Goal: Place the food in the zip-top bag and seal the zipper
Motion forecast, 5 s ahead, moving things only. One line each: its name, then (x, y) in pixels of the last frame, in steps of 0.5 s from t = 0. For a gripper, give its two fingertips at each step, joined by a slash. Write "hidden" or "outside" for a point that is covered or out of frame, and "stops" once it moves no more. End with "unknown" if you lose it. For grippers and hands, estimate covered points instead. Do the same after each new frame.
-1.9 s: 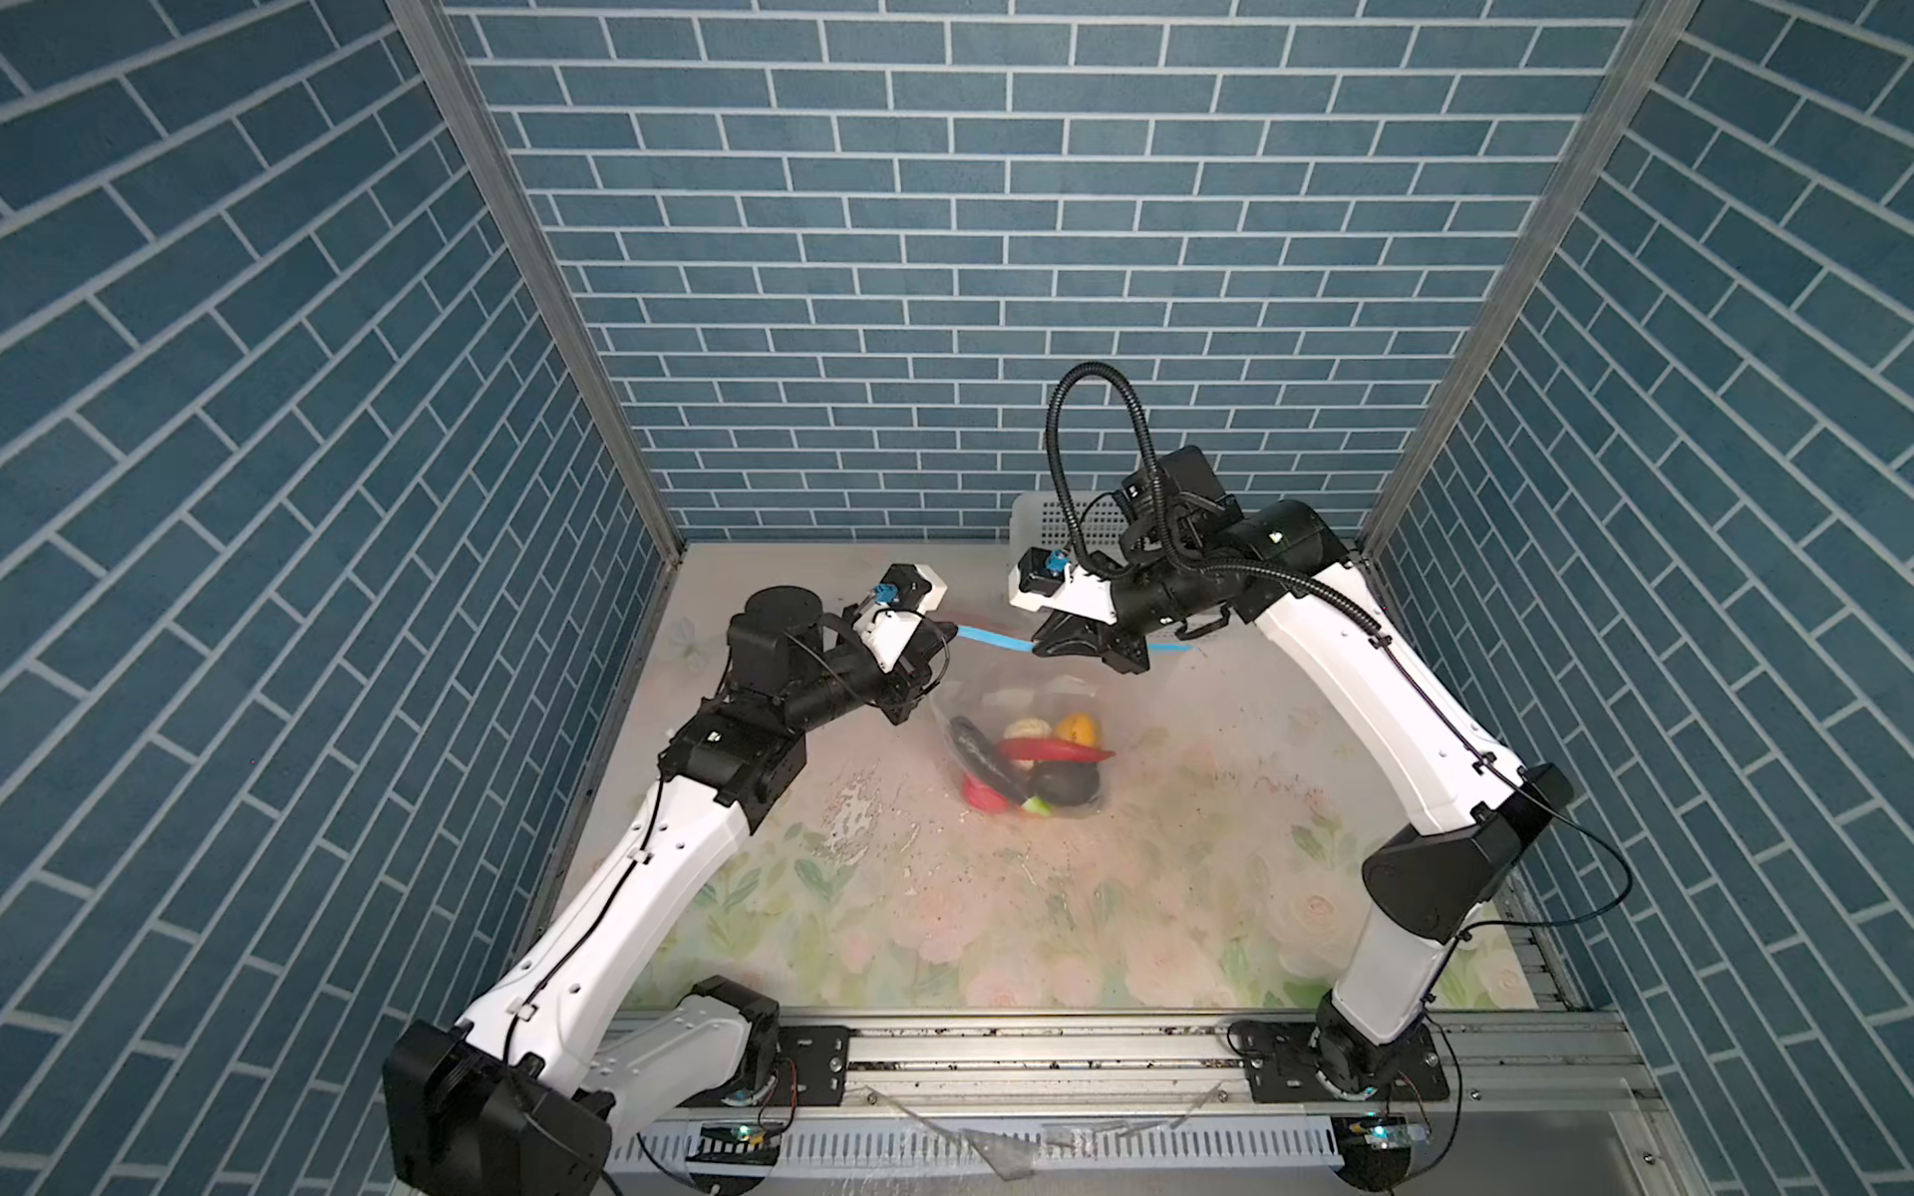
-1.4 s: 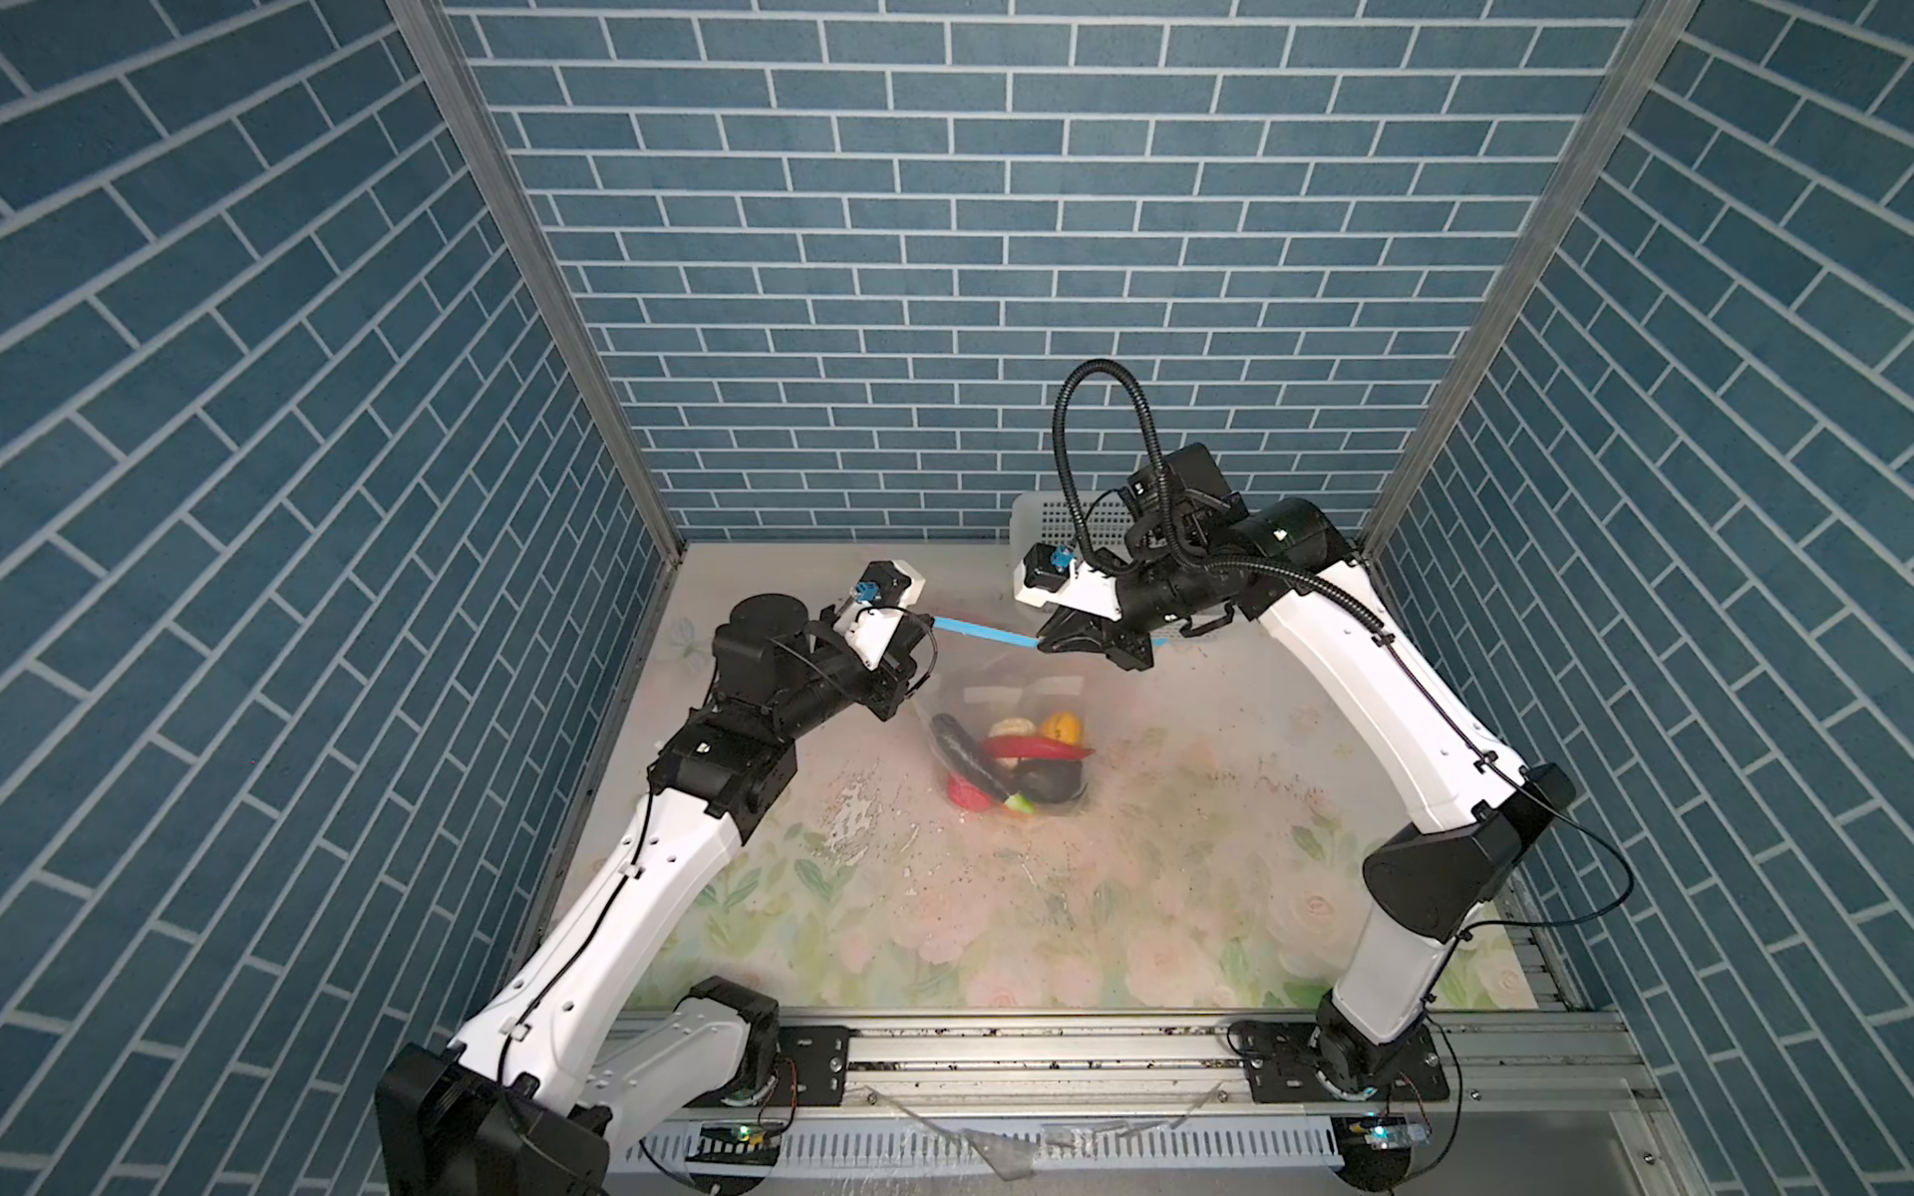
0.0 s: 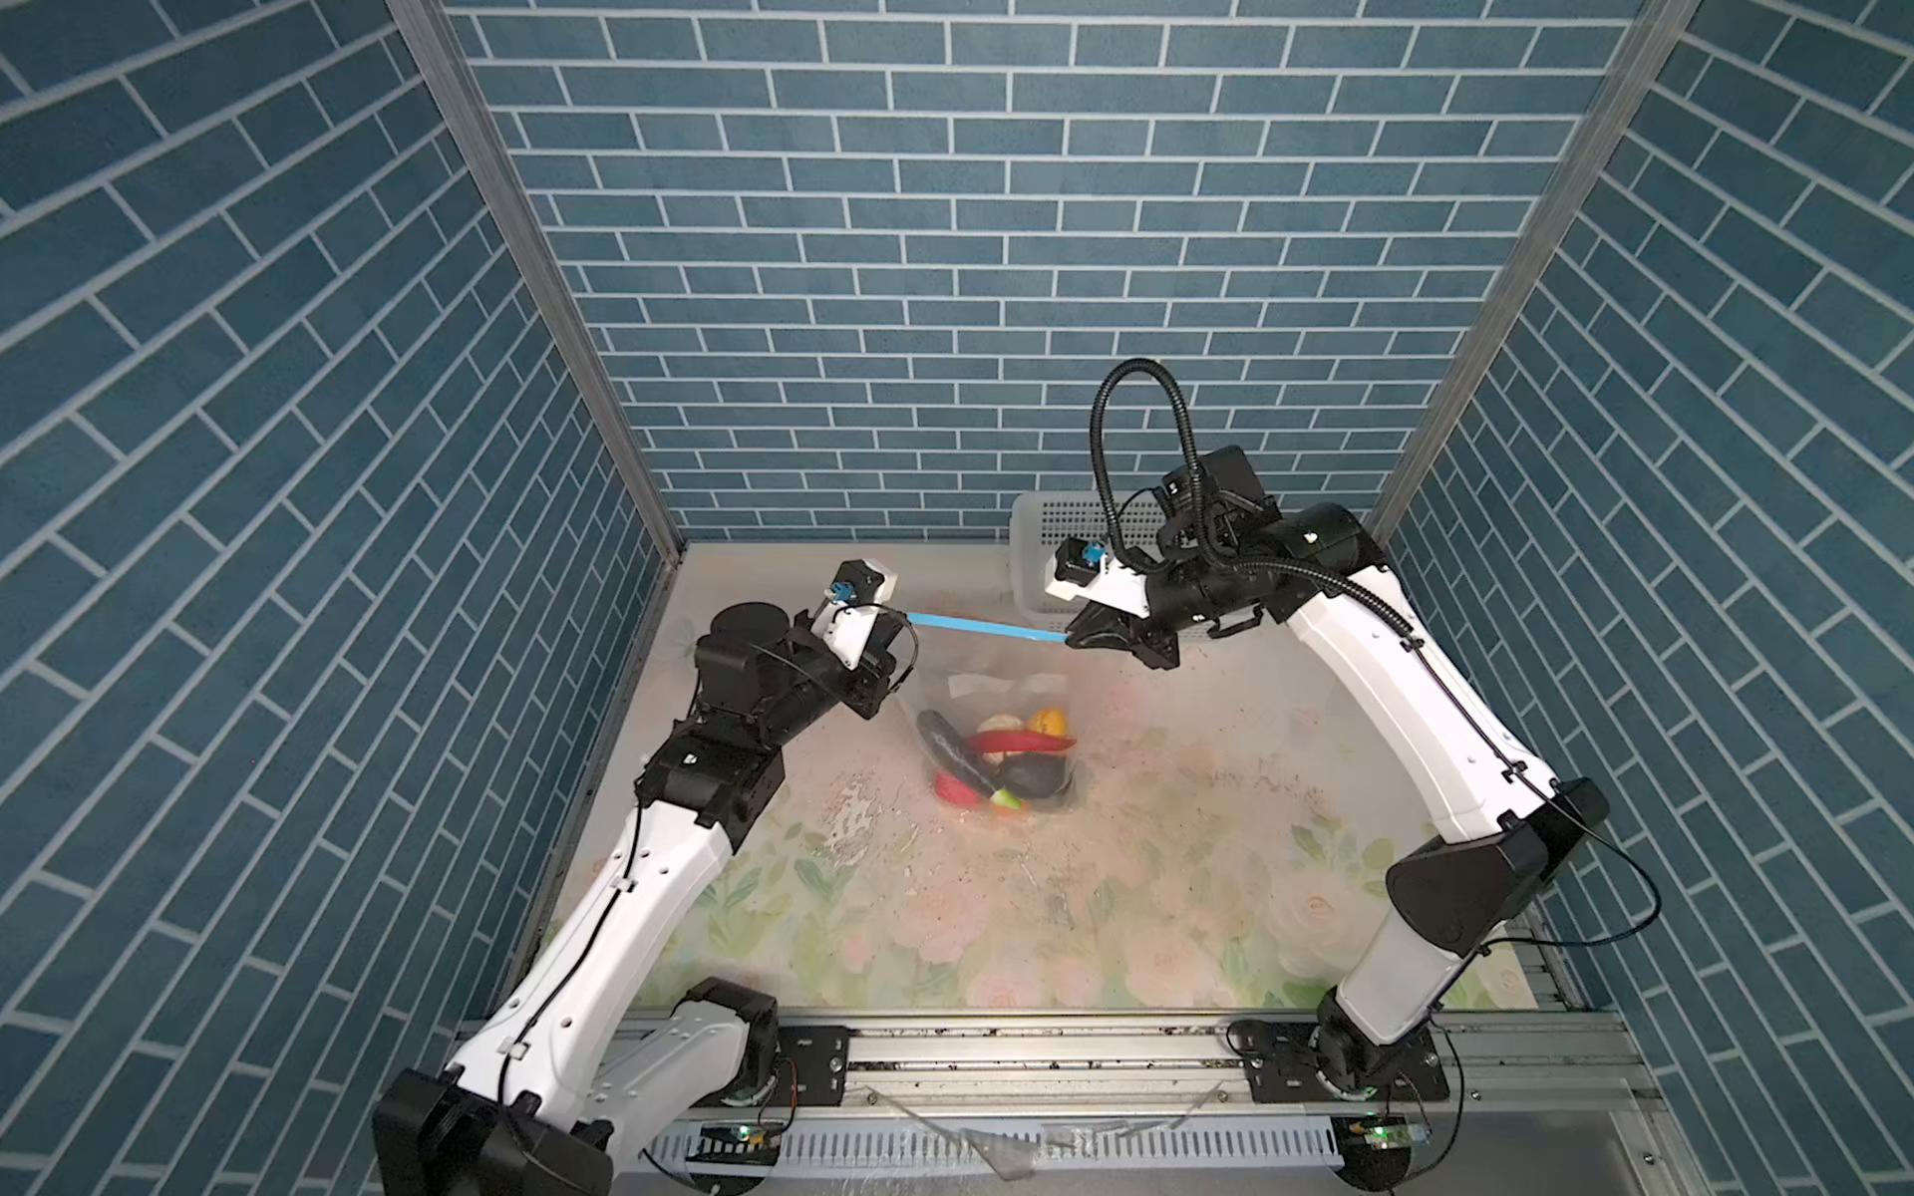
robot's left gripper: (900, 616)/(901, 617) (896, 615)/(898, 616) (894, 615)/(896, 616) (899, 617)/(900, 618) (927, 623)/(928, 624) (935, 626)/(936, 627) (936, 625)/(937, 626) (935, 625)/(936, 626) (935, 625)/(936, 626) (934, 624)/(936, 626) (882, 586)/(944, 642)
robot's right gripper: (1073, 641)/(1073, 635) (1097, 638)/(1097, 632) (1116, 637)/(1117, 632) (1121, 637)/(1122, 632) (1090, 658)/(1093, 623) (1038, 652)/(1039, 620) (1023, 662)/(1022, 633) (1032, 656)/(1031, 640) (1033, 649)/(1033, 646) (1034, 648)/(1033, 647) (1041, 636)/(1041, 634)

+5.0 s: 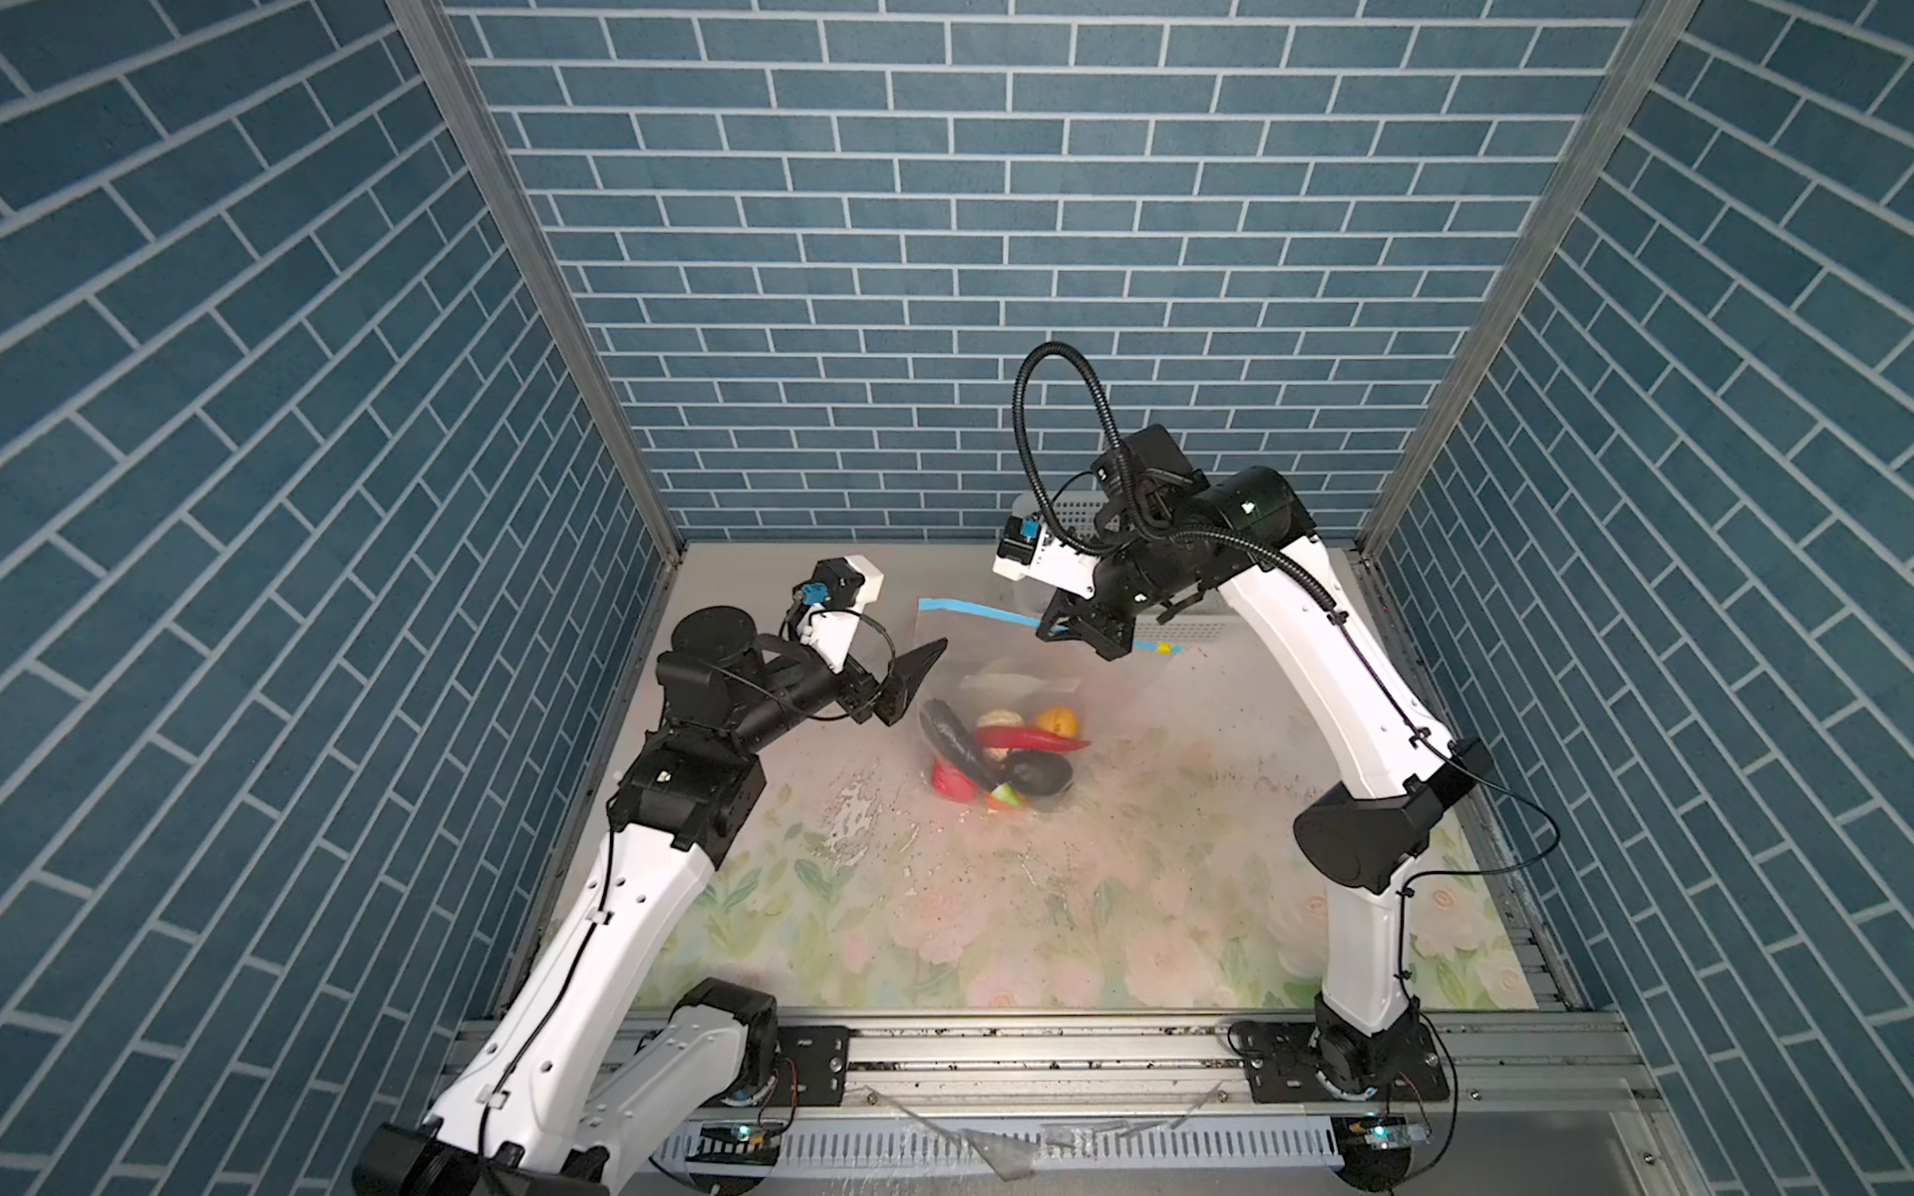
clear zip-top bag with blue zipper: (1023, 706) (1059, 665) (1059, 673) (978, 682) (987, 706) (1063, 753) (1072, 771) (1083, 771) stops
long dark eggplant: (957, 745) (1001, 675) (1011, 673) (960, 658) (954, 694) (1005, 712) (1030, 715) (1038, 715) stops
red chili pepper: (1029, 739) (1053, 707) (1041, 712) (987, 676) (969, 736) (1070, 761) (1084, 774) (1092, 771) (1097, 769) stops
yellow-orange toy fruit: (1056, 724) (1093, 708) (1083, 733) (999, 756) (978, 783) (1026, 802) (1048, 805) (1077, 807) (1082, 805) stops
cream toy potato: (1002, 727) (1051, 685) (1059, 703) (996, 718) (975, 747) (1026, 751) (1044, 753) (1050, 753) stops
dark avocado: (1038, 771) (1057, 743) (1047, 762) (963, 768) (933, 774) (981, 775) (1003, 778) (1014, 786) (1019, 789) stops
pink-red toy fruit: (951, 777) (988, 705) (996, 700) (948, 682) (924, 706) (962, 712) (976, 712) stops
robot's left gripper: (883, 586)/(944, 642) (835, 610)/(911, 635) (823, 656)/(895, 646) (782, 667)/(858, 649) (768, 675)/(845, 653) (779, 682)/(855, 664) (799, 684)/(872, 671) stops
robot's right gripper: (1041, 636)/(1041, 635) (1078, 615)/(1079, 614) (1061, 611)/(1062, 611) (952, 606)/(953, 606) (1064, 660)/(1065, 661) (1175, 750)/(1176, 751) (1168, 792)/(1169, 793) (1182, 782)/(1183, 783) (1197, 770)/(1200, 773) (1215, 763)/(1222, 768) (1253, 729)/(1260, 732)

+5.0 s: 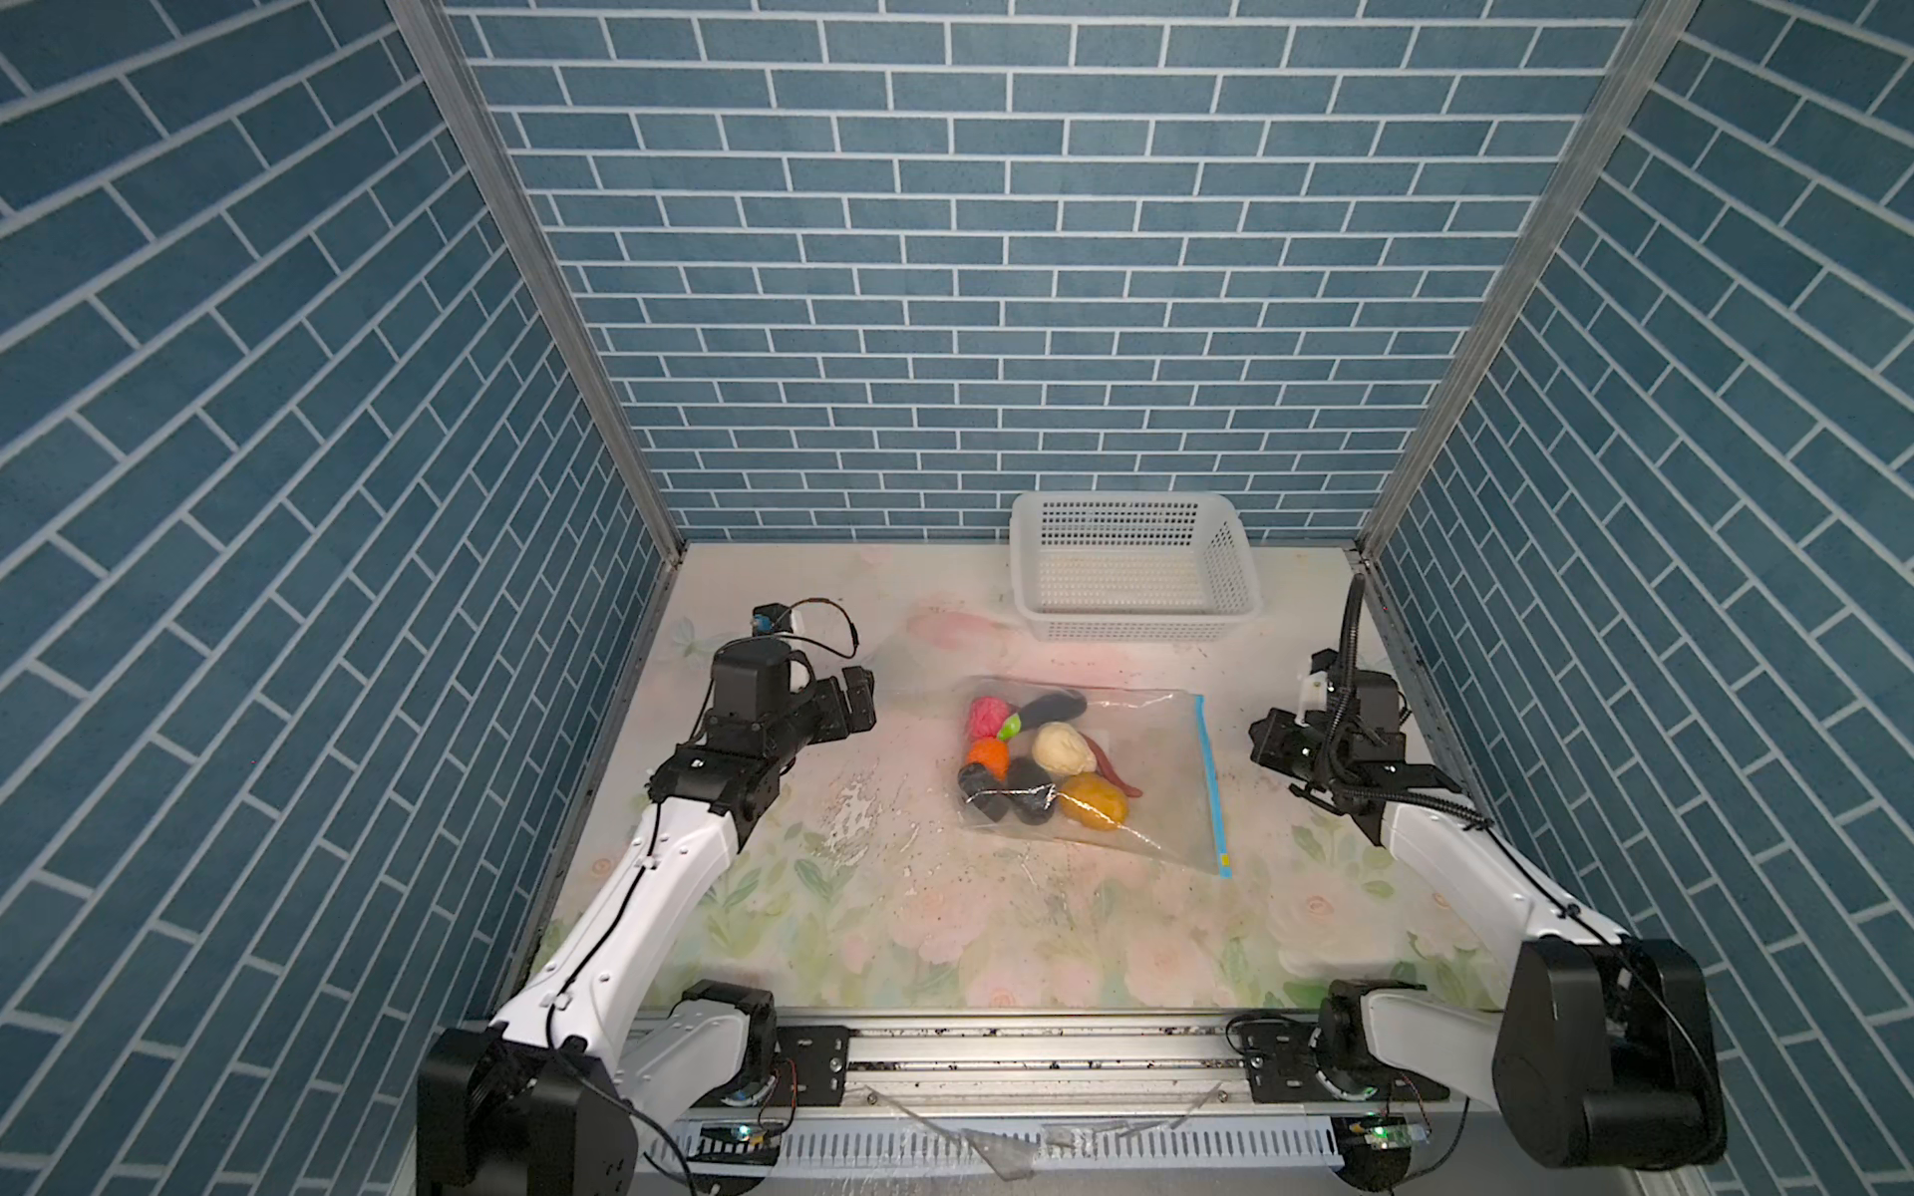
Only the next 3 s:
robot's left gripper: (797, 690)/(870, 678) (771, 704)/(846, 710) (770, 687)/(840, 697) (769, 699)/(840, 708) stops
robot's right gripper: (1253, 729)/(1260, 732) (1291, 730)/(1300, 730) (1305, 708)/(1315, 709) (1301, 716)/(1314, 717) (1288, 706)/(1330, 712) (1272, 708)/(1342, 718) (1268, 708)/(1338, 717)

